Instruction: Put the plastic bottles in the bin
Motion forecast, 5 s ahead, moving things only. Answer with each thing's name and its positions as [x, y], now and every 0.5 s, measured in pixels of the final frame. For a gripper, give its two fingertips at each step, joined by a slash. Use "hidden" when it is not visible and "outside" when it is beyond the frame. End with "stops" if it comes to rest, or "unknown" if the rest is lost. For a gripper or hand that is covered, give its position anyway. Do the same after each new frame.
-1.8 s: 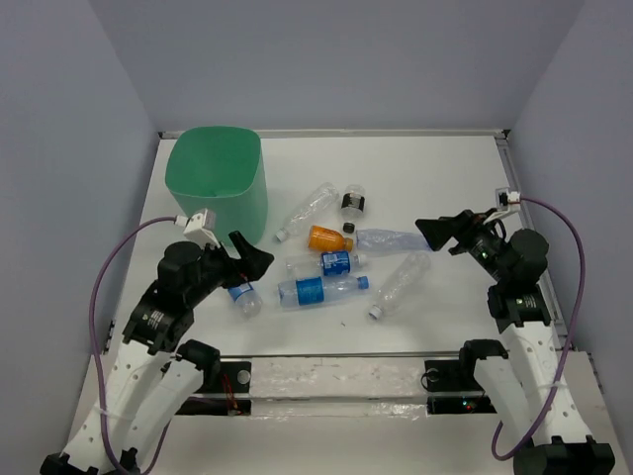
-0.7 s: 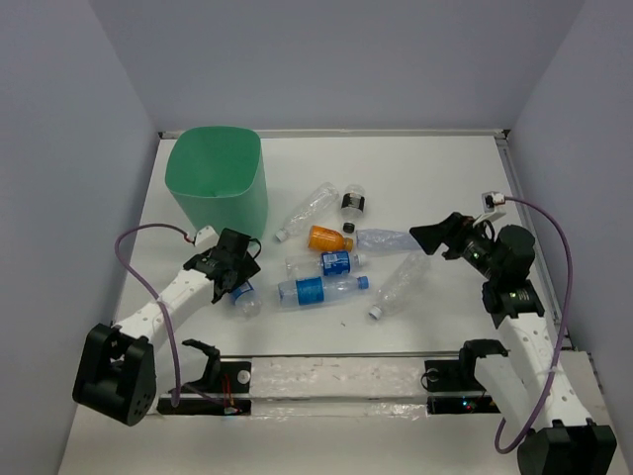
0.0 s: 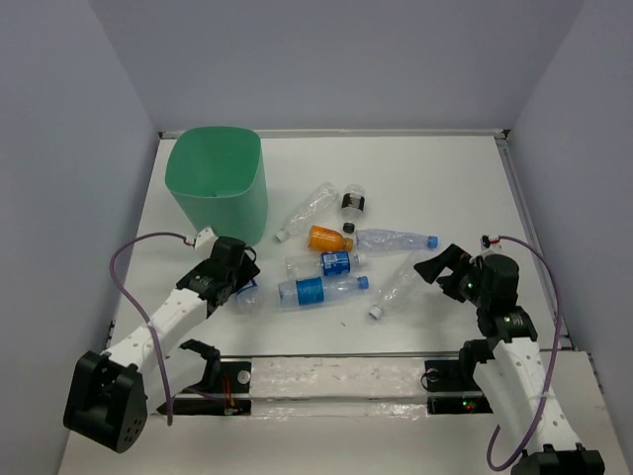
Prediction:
small blue-label bottle with blue cap: [243, 289] [245, 250] [221, 198] hidden [218, 194] [220, 197] [222, 200] [217, 200] stops
large clear bottle with white cap: [400, 284] [400, 284] [400, 285] [399, 287] [399, 276] [349, 221] [278, 158] [254, 160] [229, 190] hidden hidden
robot's left gripper: [232, 281]/[252, 267] [235, 241]/[257, 233] [212, 192]/[237, 183] [181, 136]/[208, 122] [171, 138]/[204, 120] [185, 143]/[220, 129] [175, 216]/[210, 211] [211, 235]/[244, 241] [244, 231]/[272, 238] [302, 234]/[330, 237] [342, 194]/[371, 197]
robot's right gripper: [414, 265]/[435, 278] [408, 262]/[426, 278] [405, 259]/[421, 276] [407, 263]/[418, 275] [410, 258]/[422, 266] [362, 207]/[373, 207] [268, 102]/[285, 96] [231, 116]/[250, 110] [260, 137]/[282, 128] [380, 226]/[392, 228] [404, 238]/[415, 240]

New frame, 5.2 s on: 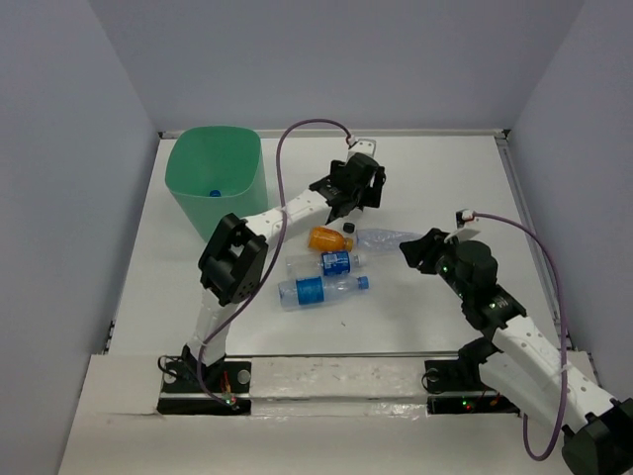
small black-label bottle: [352, 207] [352, 207] [354, 198] [355, 159] hidden hidden [227, 182] stops
clear bottle with white cap: [308, 211] [308, 211] [308, 211] [308, 211] [308, 211] [307, 211] [305, 214] [303, 213] [304, 169] [273, 118] [229, 175]
robot's left gripper: [346, 190]/[373, 194] [346, 194]/[372, 200] [349, 199]/[369, 204] [356, 164]/[378, 169] [242, 96]/[269, 89] [173, 128]/[197, 115] [170, 144]/[203, 125] [193, 200]/[227, 191] [202, 213]/[236, 209] stops
robot's right gripper: [401, 242]/[413, 244] [398, 245]/[411, 246] [393, 245]/[408, 246] [388, 246]/[404, 247] [351, 226]/[374, 231] [324, 187]/[346, 198] [315, 191]/[335, 206] [311, 190]/[324, 203] [320, 165]/[334, 173] [275, 86]/[300, 81] [219, 135]/[250, 118]

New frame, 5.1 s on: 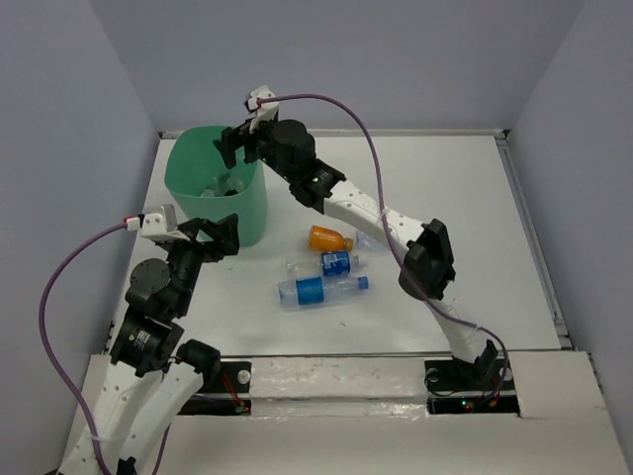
bluish unlabelled bottle with blue cap: [396, 240] [396, 240] [396, 240] [397, 242] [398, 244] [396, 220] [332, 159] [224, 147] [208, 146] [209, 153] [212, 162]
large blue-label bottle with blue cap: [321, 290] [321, 290] [321, 290] [321, 292] [321, 295] [307, 337] [282, 374] [259, 406] [266, 413] [268, 417] [268, 419]
blue-label bottle with white cap: [325, 264] [325, 264] [325, 264] [326, 265] [327, 267] [316, 271] [290, 271] [268, 271] [257, 266] [254, 260] [253, 261]
small orange bottle: [329, 239] [329, 239] [329, 240] [331, 240] [331, 237] [347, 229] [354, 252] [346, 274] [335, 283] [349, 274] [359, 259]
robot's left gripper: [201, 217]/[235, 213] [234, 214]/[266, 216] [342, 206]/[369, 226] [399, 223]/[416, 249] [404, 233]/[414, 250] [412, 215]/[416, 219] [300, 82]/[308, 84] [193, 116]/[200, 113] [195, 124]/[201, 121] [196, 133]/[202, 131] [190, 149]/[219, 138]
robot's right gripper: [217, 137]/[248, 119] [323, 139]/[345, 134] [414, 235]/[425, 238] [435, 252]/[443, 255] [426, 259]/[436, 261] [409, 261]/[419, 259] [336, 304]/[354, 287] [269, 371]/[284, 338] [238, 399]/[254, 367] [239, 377]/[248, 362] [253, 367]/[274, 335]

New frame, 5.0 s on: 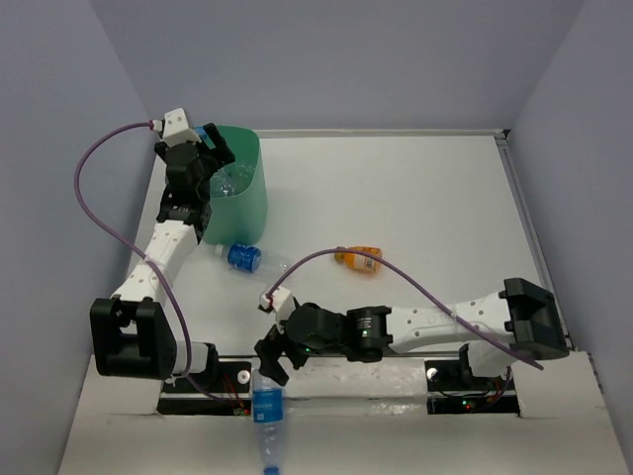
large blue-label bottle with blue cap: [268, 419] [247, 432] [226, 445] [230, 447] [253, 445] [287, 444] [285, 282] [245, 128] [230, 100] [223, 141] [235, 159]
blue-label bottle with white cap: [253, 261] [248, 271] [242, 282] [238, 289] [238, 290] [242, 285] [246, 278] [248, 273] [249, 273] [248, 275] [246, 279]
small orange bottle: [360, 258] [360, 254] [360, 256] [353, 271] [348, 277] [345, 279] [348, 275] [356, 265] [360, 250] [360, 250] [357, 262]
robot's left gripper: [190, 149]/[221, 138] [200, 133]/[236, 124] [182, 159]/[219, 154] [130, 160]/[167, 147] [53, 228]/[81, 194] [69, 217]/[102, 184] [121, 206]/[157, 185] [166, 234]/[197, 220] [195, 255]/[218, 235] [221, 278]/[242, 256] [225, 282]/[246, 258]
robot's right gripper: [259, 368]/[280, 337] [261, 399]/[284, 375] [239, 413]/[263, 387] [200, 442]/[226, 409] [228, 432]/[256, 404] [277, 447]/[292, 425] [269, 356]/[289, 335] [226, 133]/[252, 120] [212, 114]/[231, 100] [206, 156]/[227, 137] [226, 157]/[251, 133]

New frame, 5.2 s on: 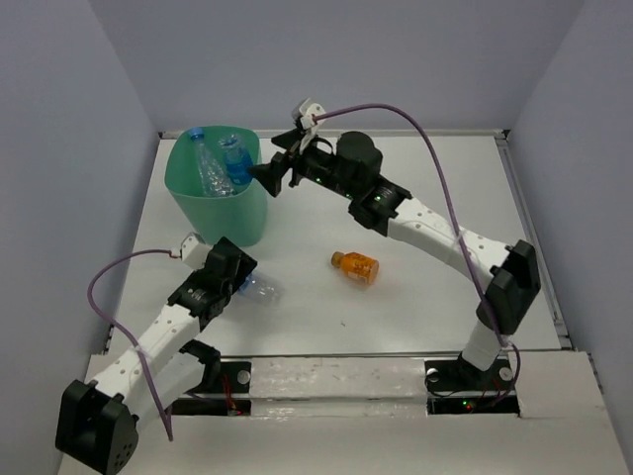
blue-label bottle with white cap: [245, 280] [243, 285] [249, 283] [251, 258] [233, 200] [200, 155] [177, 136] [196, 156] [205, 167] [209, 171] [208, 173]
small orange bottle: [356, 266] [354, 270] [355, 267] [353, 264] [348, 253] [342, 242] [334, 240] [324, 211] [290, 167] [243, 135] [216, 153]
robot's left gripper: [226, 282]/[248, 258] [225, 282]/[244, 261] [230, 276]/[247, 260] [244, 256]/[264, 245] [214, 180]/[239, 169] [157, 145]/[182, 129] [146, 127]/[170, 111] [161, 150]/[191, 134] [147, 127]/[183, 104] [162, 180]/[195, 163] [163, 197]/[195, 181]
robot's right gripper: [248, 168]/[271, 140] [330, 219]/[351, 203] [343, 261]/[366, 249] [340, 281]/[357, 271] [336, 266]/[355, 256] [334, 263]/[352, 252] [323, 261]/[339, 250] [312, 236]/[329, 223] [282, 190]/[299, 175] [226, 161]/[241, 144] [205, 176]/[226, 152]

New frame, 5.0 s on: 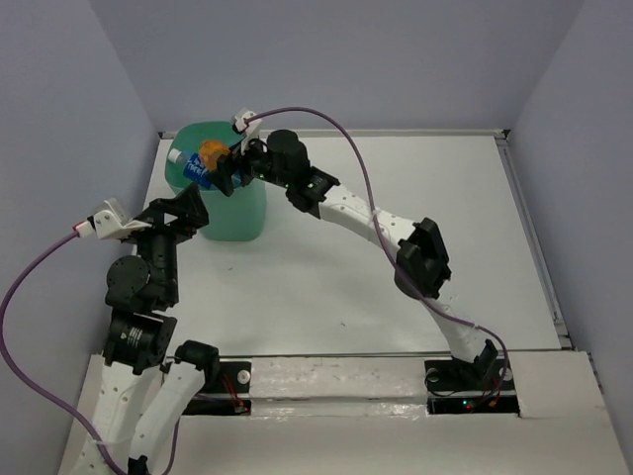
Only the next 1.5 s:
robot's left gripper: [162, 198]/[194, 182] [158, 199]/[190, 182] [165, 195]/[198, 182] [214, 195]/[245, 199]
robot's right gripper: [205, 176]/[226, 152] [213, 169]/[234, 147] [268, 181]/[268, 181] [361, 203]/[392, 186]

